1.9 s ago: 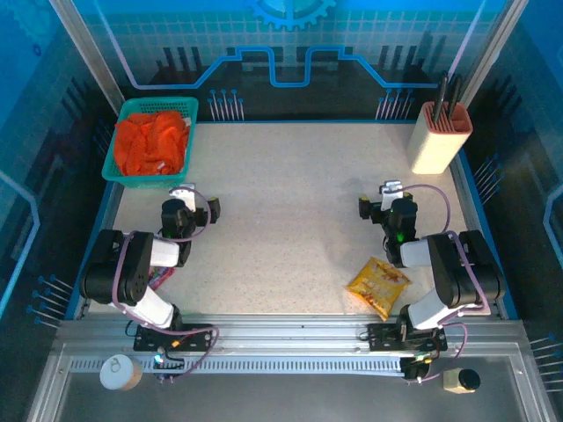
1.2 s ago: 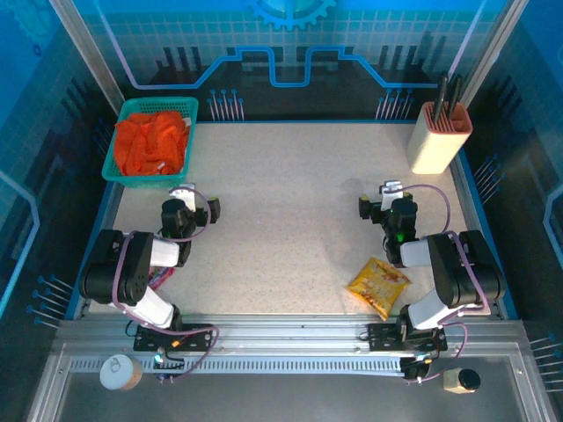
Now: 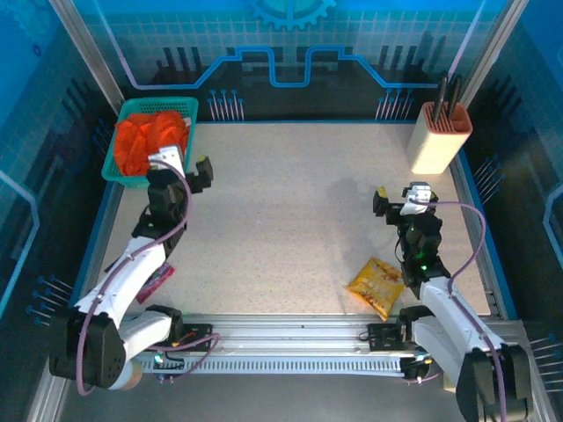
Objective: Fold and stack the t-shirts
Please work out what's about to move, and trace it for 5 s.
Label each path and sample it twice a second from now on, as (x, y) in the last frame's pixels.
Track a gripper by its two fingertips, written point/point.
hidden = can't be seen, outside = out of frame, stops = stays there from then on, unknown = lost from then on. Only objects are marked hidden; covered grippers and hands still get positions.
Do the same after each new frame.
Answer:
orange t-shirt: (150, 143) (150, 143) (150, 143) (151, 142) (158, 141) (177, 153) (211, 181) (250, 212) (266, 224) stops
robot's left gripper: (148, 169)/(183, 158) (123, 146)/(148, 132) (130, 150)/(147, 141) (144, 163)/(150, 159) (129, 126)/(129, 125) (156, 128)/(156, 128) (250, 173)/(250, 173) (303, 218)/(314, 220) (253, 182)/(276, 181) (180, 197)/(209, 188) (182, 200)/(211, 192)
robot's right gripper: (384, 189)/(418, 189) (374, 190)/(408, 190) (370, 204)/(402, 205) (369, 204)/(400, 204) (367, 204)/(398, 204) (364, 203)/(395, 204) (364, 200)/(394, 202) (362, 203)/(394, 203) (306, 258)/(331, 241) (260, 285)/(273, 266) (257, 277)/(263, 269)

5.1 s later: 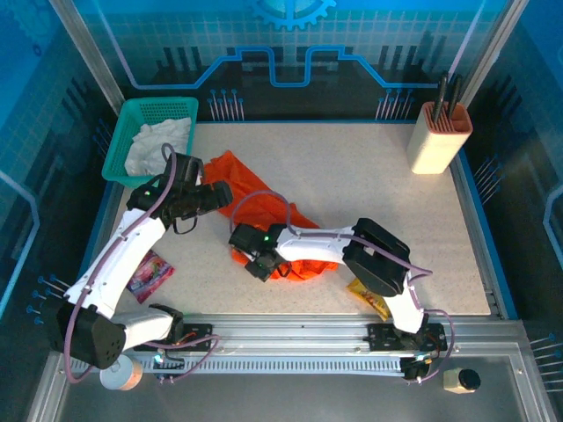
orange t-shirt: (266, 224) (267, 221) (281, 203) (297, 204) (309, 205) (308, 205) (306, 205) (303, 205) (303, 204) (312, 198) (317, 193)
robot's left gripper: (182, 200)/(211, 192) (182, 201)/(210, 194) (185, 205)/(212, 199) (194, 211)/(220, 207) (196, 215)/(222, 212) (188, 213)/(213, 208) (185, 218)/(210, 213) (185, 222)/(210, 217) (184, 221)/(209, 215) (187, 223)/(211, 218) (208, 218)/(232, 216)
robot's right gripper: (261, 270)/(264, 267) (255, 246)/(256, 245) (325, 171)/(326, 171) (356, 174)/(357, 174) (339, 183)/(362, 183) (271, 165)/(284, 157) (262, 182)/(272, 172) (260, 182)/(265, 178) (257, 172)/(258, 172) (311, 125)/(312, 125) (322, 170)/(343, 168)

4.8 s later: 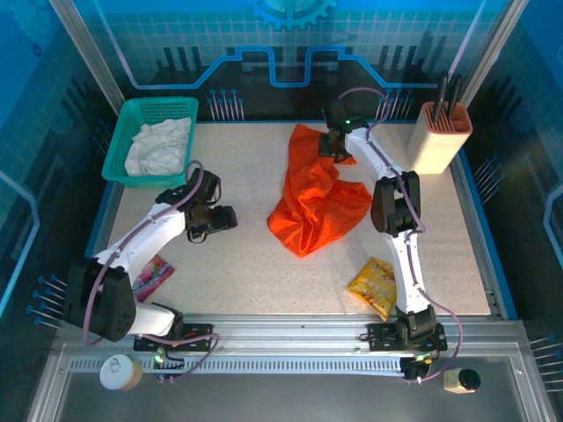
orange t-shirt: (317, 193) (318, 192) (318, 193) (308, 195) (292, 204) (293, 208) (294, 212) (296, 215) (298, 223) (300, 232) (301, 232)
robot's left gripper: (193, 224)/(217, 220) (244, 212)/(266, 213) (264, 218)/(265, 218) (248, 219)/(248, 219) (237, 243)/(238, 242) (239, 220)/(263, 219) (236, 224)/(253, 222) (241, 218)/(241, 218) (242, 223)/(242, 223) (229, 242)/(230, 242) (212, 240)/(238, 234)
robot's right gripper: (324, 152)/(340, 152) (317, 181)/(347, 176) (325, 208)/(342, 209) (316, 206)/(331, 207) (335, 196)/(349, 200) (311, 186)/(330, 185) (279, 176)/(297, 170) (297, 176)/(298, 176) (308, 174)/(309, 174) (327, 172)/(328, 172) (319, 171)/(339, 172)

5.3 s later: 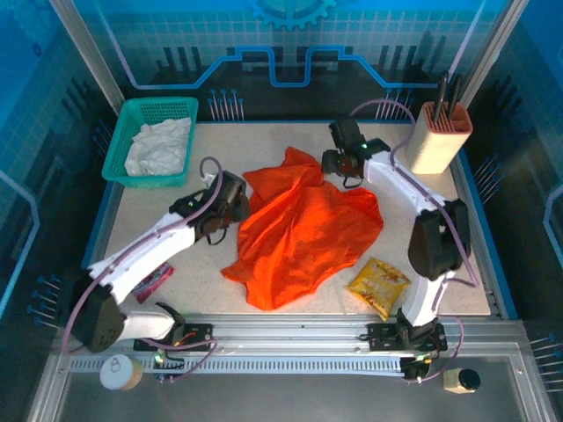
orange t-shirt: (301, 230) (301, 230) (301, 230) (300, 230) (300, 230) (300, 230) (299, 230) (292, 235) (286, 239) (286, 238) (289, 230)
robot's left gripper: (210, 203)/(227, 199) (234, 197)/(244, 197) (238, 189)/(249, 190) (229, 184)/(249, 185) (227, 185)/(243, 186) (228, 196)/(242, 197) (230, 198)/(230, 198) (193, 220)/(193, 220) (175, 220)/(196, 211) (206, 204)/(220, 200) (199, 203)/(216, 199)
robot's right gripper: (329, 167)/(351, 169) (332, 210)/(351, 212) (329, 210)/(347, 212) (319, 201)/(337, 203) (294, 176)/(310, 175) (298, 183)/(306, 183) (302, 182)/(309, 183) (296, 164)/(312, 169) (317, 180)/(339, 184) (345, 227)/(354, 229) (341, 179)/(350, 181)

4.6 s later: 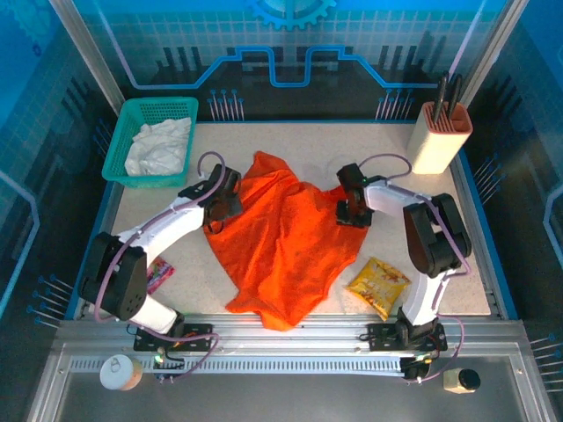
orange t-shirt: (286, 237) (290, 228) (295, 218) (298, 210) (301, 202) (304, 194) (304, 191) (304, 193) (304, 196) stops
robot's left gripper: (205, 203)/(220, 199) (199, 206)/(215, 202) (210, 212)/(227, 210) (213, 217)/(228, 215) (218, 220)/(234, 217) (226, 217)/(250, 215) (199, 207)/(218, 203) (206, 221)/(206, 221) (192, 225)/(193, 225) (185, 230)/(198, 227) (201, 166)/(211, 163)
robot's right gripper: (343, 224)/(352, 226) (342, 163)/(351, 165) (354, 195)/(366, 199) (347, 210)/(356, 213) (365, 174)/(366, 174) (365, 186)/(382, 186) (345, 228)/(356, 229) (337, 234)/(345, 236) (343, 246)/(352, 248) (344, 242)/(359, 245) (337, 222)/(349, 224)

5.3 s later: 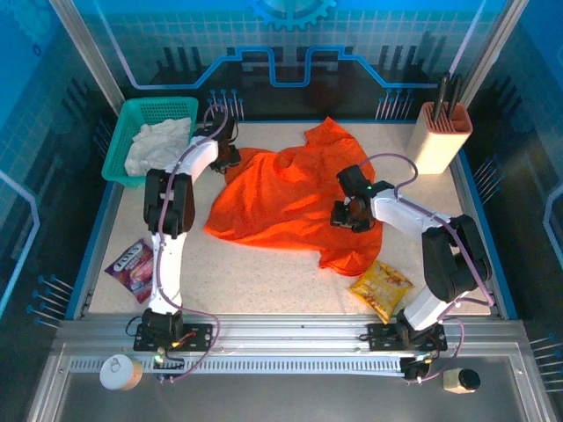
orange t-shirt: (304, 199) (304, 199) (304, 199) (298, 196) (296, 194) (296, 194) (296, 194) (296, 195) (296, 208) stops
robot's left gripper: (211, 161)/(218, 160) (209, 161)/(215, 160) (214, 157)/(215, 157) (203, 142)/(204, 142) (188, 137)/(207, 137) (174, 149)/(198, 145) (188, 224)/(211, 225) (202, 227)/(204, 227) (196, 237)/(196, 237) (192, 232)/(210, 230) (191, 161)/(211, 158)
robot's right gripper: (336, 224)/(347, 226) (339, 234)/(349, 236) (337, 235)/(346, 237) (343, 247)/(352, 250) (343, 247)/(352, 250) (347, 209)/(364, 214) (361, 205)/(377, 209) (364, 215)/(377, 219) (367, 231)/(379, 235) (364, 233)/(379, 238) (352, 180)/(371, 183)

